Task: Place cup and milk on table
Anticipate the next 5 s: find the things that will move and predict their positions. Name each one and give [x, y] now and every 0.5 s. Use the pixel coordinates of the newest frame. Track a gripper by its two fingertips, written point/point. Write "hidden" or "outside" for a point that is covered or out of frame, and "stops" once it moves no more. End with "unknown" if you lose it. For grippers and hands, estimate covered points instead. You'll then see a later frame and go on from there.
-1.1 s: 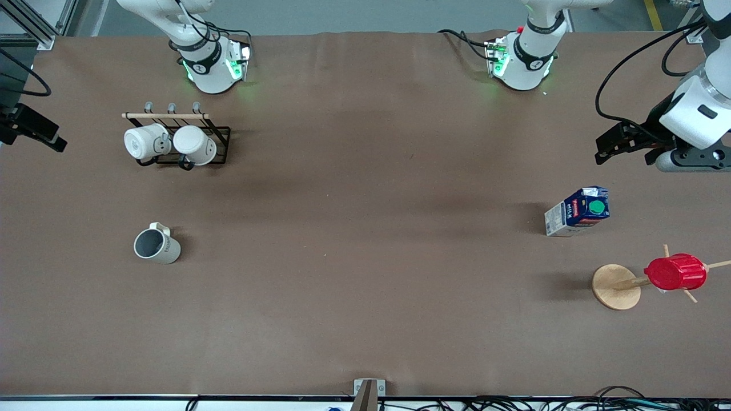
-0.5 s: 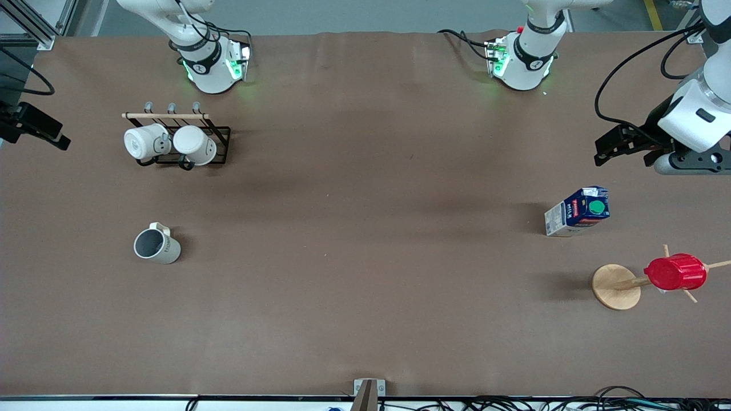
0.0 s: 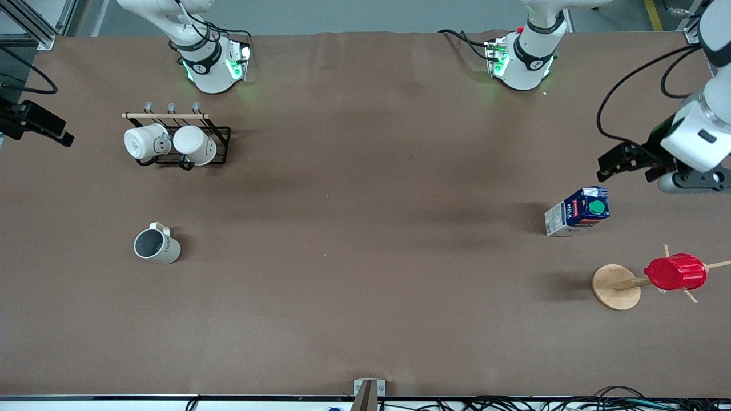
grey mug: [157, 244] [157, 244] [157, 244] [157, 244] [157, 244] [171, 241] [226, 233] [273, 226] [317, 219] [361, 212] [359, 213]
blue and white milk carton: [577, 212] [577, 212] [577, 212] [577, 212] [577, 212] [577, 212] [577, 212] [578, 217] [578, 222] [578, 227] [533, 241]
robot's left gripper: [600, 179]/[645, 179] [612, 215]/[651, 211] [593, 221]/[629, 217] [582, 220]/[617, 217] [578, 213]/[612, 210] [585, 207]/[618, 205] [576, 206]/[610, 204] [577, 205]/[604, 204] [580, 207]/[595, 207] [585, 217]/[600, 217] [558, 235]/[574, 237]
robot's right gripper: [23, 136]/[69, 142] [37, 154]/[82, 157] [97, 229]/[134, 225] [118, 240]/[152, 235] [137, 245]/[155, 243] [146, 243]/[147, 243] [198, 234]/[200, 234] [321, 204]/[322, 205] [354, 205]/[356, 206] [350, 205]/[351, 206] [344, 202]/[354, 208]

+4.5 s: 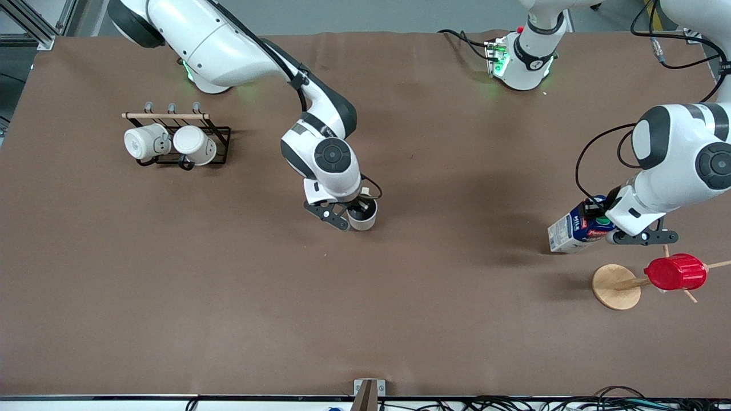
blue and white milk carton: [579, 227] [534, 241] [486, 247] [435, 230] [411, 217] [402, 207] [396, 201] stops
robot's left gripper: [585, 217]/[600, 217] [559, 235]/[575, 236] [489, 233]/[505, 235] [432, 212]/[448, 213] [413, 204]/[428, 205] [401, 195]/[416, 196] [395, 191]/[409, 192] [394, 191]/[408, 192] [392, 190]/[406, 191] [383, 193]/[413, 195] [398, 199]/[436, 197]
robot's right gripper: [350, 205]/[351, 206] [344, 202]/[354, 208] [304, 210]/[331, 228] [163, 201]/[201, 218] [47, 164]/[94, 171] [35, 154]/[85, 157] [36, 153]/[86, 156] [36, 153]/[86, 156] stops

